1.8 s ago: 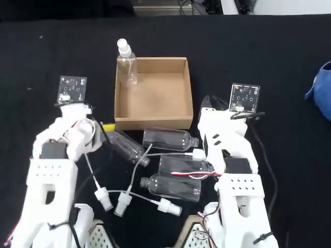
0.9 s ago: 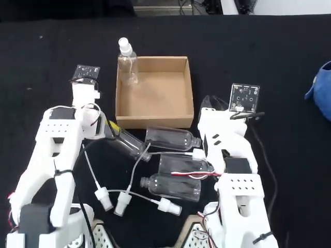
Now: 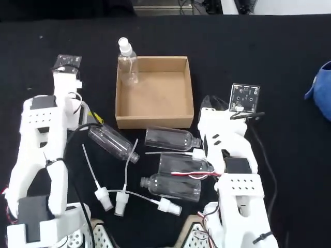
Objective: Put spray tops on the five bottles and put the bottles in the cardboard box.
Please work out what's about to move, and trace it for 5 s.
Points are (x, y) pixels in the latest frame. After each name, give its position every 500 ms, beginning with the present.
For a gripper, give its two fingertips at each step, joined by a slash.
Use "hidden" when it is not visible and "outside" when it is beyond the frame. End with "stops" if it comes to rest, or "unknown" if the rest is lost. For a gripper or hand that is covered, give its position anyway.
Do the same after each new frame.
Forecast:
clear plastic bottle: (113, 142) (105, 139) (101, 138) (101, 138) (101, 138) (88, 139) (56, 139) (28, 171) stops
white spray top with tube: (99, 184) (99, 184) (99, 184) (99, 184) (99, 184) (97, 185) (91, 189) stops
white spray top with tube: (125, 184) (119, 184) (117, 183) stops
left gripper: (82, 127)/(103, 122) (70, 129)/(86, 126) (59, 127)/(80, 124) (80, 129)/(104, 120) (80, 133)/(105, 117) (72, 137)/(94, 120) (34, 135)/(53, 115) (6, 163)/(29, 147) (3, 161)/(30, 135) (7, 166)/(30, 148) (11, 170)/(29, 160)

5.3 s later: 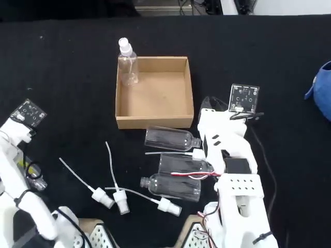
clear plastic bottle: (27, 168) (34, 181) (32, 179) (30, 178) (39, 171) (42, 164) (37, 173) stops
left gripper: (13, 173)/(29, 168) (23, 181)/(34, 179) (15, 191)/(27, 190) (13, 199)/(29, 200) (31, 185)/(50, 190) (39, 171)/(59, 168) (32, 171)/(46, 168) (28, 174)/(41, 171) (25, 177)/(37, 174) (21, 177)/(32, 175) (18, 168)/(34, 160)

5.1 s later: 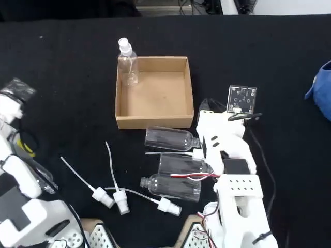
clear plastic bottle: (36, 174) (34, 175) (33, 179) (32, 182) (32, 182) (32, 181) (32, 181) (28, 180) (21, 179) stops
left gripper: (18, 165)/(35, 156) (4, 173)/(24, 152) (2, 176)/(11, 154) (3, 178)/(12, 165) (10, 178)/(35, 188) (16, 178)/(40, 191) (21, 178)/(46, 195) (18, 178)/(41, 196) (9, 178)/(29, 194) (9, 177)/(32, 190) (16, 172)/(45, 185)

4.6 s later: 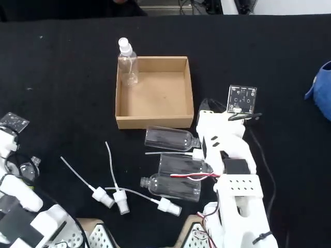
clear plastic bottle: (20, 182) (20, 181) (14, 177) (8, 173) hidden hidden hidden hidden hidden hidden hidden
white spray top with tube: (91, 189) (91, 189) (91, 189) (91, 189) (91, 189) (91, 189) hidden hidden hidden hidden (123, 123)
white spray top with tube: (117, 185) (117, 185) (117, 185) (117, 185) (117, 185) (117, 185) (117, 185) (117, 186) (118, 187) (123, 189) (123, 189)
left gripper: (9, 177)/(33, 190) (18, 171)/(48, 184) (10, 164)/(39, 176) (3, 158)/(30, 168) outside outside outside outside outside outside outside
right gripper: (205, 98)/(210, 99) (205, 98)/(210, 99) (187, 108)/(194, 105) (170, 118)/(178, 112) (121, 172)/(129, 159) (98, 201)/(107, 185) (98, 204)/(109, 191) (99, 204)/(109, 193) (98, 201)/(107, 194) (98, 186)/(108, 179) (122, 143)/(135, 137)

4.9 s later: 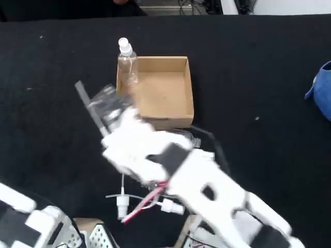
clear plastic bottle: hidden (57, 136) (78, 136) (83, 136) (83, 137) stops
white spray top with tube: (102, 129) (205, 97) hidden hidden (268, 133) (266, 135) (266, 134) (266, 134) (265, 137) (275, 146) (278, 140)
left gripper: outside (46, 118)/(76, 114) (64, 122)/(92, 117) (67, 124)/(94, 118) (67, 126)/(94, 119) stops
right gripper: (104, 150)/(116, 143) (194, 116)/(210, 114) (254, 129)/(265, 133) (263, 131)/(269, 140) (261, 134)/(263, 136) (260, 141)/(260, 131) (261, 141)/(259, 130) (261, 141)/(259, 130) (257, 138)/(262, 128) (265, 135)/(277, 130) (270, 125)/(282, 122)

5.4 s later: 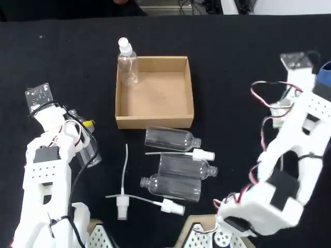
clear plastic bottle: (84, 139) (79, 130) (82, 122) (83, 113) (83, 110) (87, 111) (99, 106) (110, 107) (113, 108) stops
white spray top with tube: (280, 135) (253, 101) (201, 69) (163, 52) (141, 41) (126, 29) (119, 40) (120, 58) (119, 72) (117, 84) (116, 96)
left gripper: (68, 129)/(94, 121) (61, 118)/(89, 112) (64, 108)/(93, 105) (64, 99)/(95, 97) (64, 96)/(95, 94) (70, 98)/(100, 96) (83, 90)/(115, 94) (97, 90)/(129, 98) (100, 91)/(132, 99) stops
right gripper: (273, 116)/(286, 116) (249, 83)/(268, 85) (193, 54)/(217, 54) (152, 40)/(177, 35) (128, 28)/(154, 22) (113, 16)/(140, 10) (106, 29)/(131, 21) (106, 51)/(132, 38) (105, 63)/(129, 48) (102, 72)/(123, 56) (99, 81)/(118, 65)

